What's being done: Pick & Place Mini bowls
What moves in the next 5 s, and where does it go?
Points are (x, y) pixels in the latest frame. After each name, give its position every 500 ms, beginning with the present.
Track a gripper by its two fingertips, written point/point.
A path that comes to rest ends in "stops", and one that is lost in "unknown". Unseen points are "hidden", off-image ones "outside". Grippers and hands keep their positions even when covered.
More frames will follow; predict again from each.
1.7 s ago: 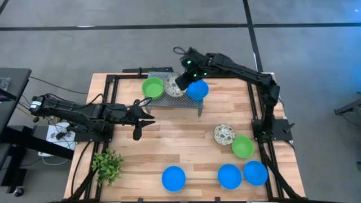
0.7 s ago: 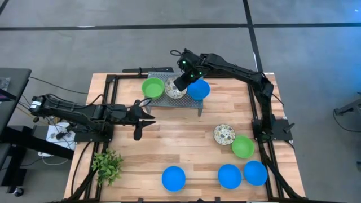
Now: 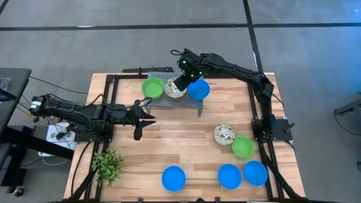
robot's left gripper: (155, 118)/(156, 122) (155, 118)/(156, 121) (158, 117)/(158, 120) (162, 122)/(162, 125) (159, 126)/(158, 130) stops
robot's right gripper: (181, 83)/(183, 81) (181, 82)/(185, 79) (183, 79)/(187, 75) (191, 105)/(193, 99) (195, 131)/(195, 126) (208, 135)/(209, 130) (216, 146)/(217, 141) (218, 147)/(219, 142) (219, 144)/(220, 140) stops

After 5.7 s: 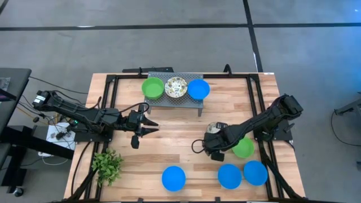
floral patterned bowl: (217, 133) (199, 132) (186, 114) (179, 97) (180, 84) (179, 84) stops
robot's right gripper: (215, 142)/(215, 142) (199, 144)/(199, 143) (187, 127)/(187, 126) (178, 110)/(178, 110) (179, 95)/(179, 95) (180, 96)/(180, 95) (181, 94)/(181, 93) (180, 94)/(180, 93) (181, 94)/(180, 92) (181, 94)/(180, 91) (182, 93)/(181, 88)

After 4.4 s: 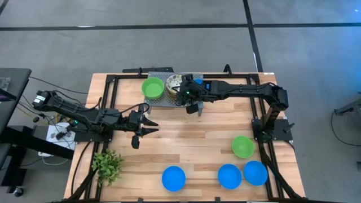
robot's right gripper: (181, 94)/(181, 91) (182, 92)/(181, 87) (182, 93)/(181, 88) (182, 94)/(181, 90) (181, 100)/(180, 95) (192, 118)/(191, 113) (186, 141)/(186, 136) (179, 154)/(180, 149) (180, 168)/(180, 163) stops

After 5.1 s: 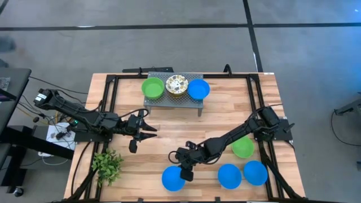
blue bowl: (174, 179) (174, 179) (174, 179) (175, 179) (176, 179) (178, 176) (183, 162) (193, 129) (201, 99) (200, 94) (199, 88)
robot's right gripper: (179, 166)/(180, 162) (179, 166)/(180, 161) (179, 166)/(180, 162) (178, 169)/(179, 164) (179, 167)/(179, 167) (177, 166)/(177, 166) (183, 152)/(183, 152) (196, 119)/(196, 119) (212, 80)/(212, 80) (209, 76)/(209, 76) (205, 80)/(205, 80)

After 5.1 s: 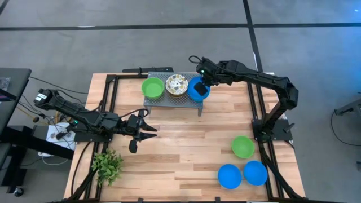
blue bowl: (199, 87) (199, 88) (199, 89) (198, 91) (197, 92) stops
robot's left gripper: (157, 131)/(157, 135) (157, 131)/(157, 135) (157, 131)/(157, 135) (157, 131)/(157, 135) (157, 131)/(157, 135) (157, 131)/(157, 135) (157, 131)/(157, 135) (157, 131)/(157, 135) (158, 131)/(157, 134) (159, 124)/(159, 128) (160, 120)/(159, 123)
robot's right gripper: (205, 80)/(205, 80) (205, 81)/(207, 80) (205, 83)/(206, 82) (203, 83)/(203, 83) (203, 84)/(203, 83) (201, 86)/(204, 84) (200, 85)/(202, 82) (204, 104)/(206, 101) (211, 135)/(213, 131) (218, 161)/(219, 157) (224, 173)/(225, 169)

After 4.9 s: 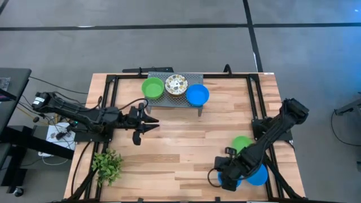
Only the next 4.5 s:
blue bowl: (230, 176) (230, 176) (227, 175) (221, 172) (208, 165) (199, 135) (196, 103) (200, 90) (202, 91) (200, 93)
robot's left gripper: (159, 122)/(159, 125) (160, 116)/(160, 119) (160, 115)/(160, 118) (160, 114)/(160, 118) (160, 114)/(160, 118) (160, 115)/(160, 118) (160, 117)/(160, 121) stops
robot's right gripper: (222, 173)/(222, 169) (227, 170)/(227, 166) (227, 166)/(228, 162) (222, 161)/(222, 161) (208, 158)/(208, 158) (200, 124)/(200, 124) (199, 93)/(199, 92) (207, 82)/(207, 82) (209, 85)/(209, 85) (207, 86)/(207, 86)

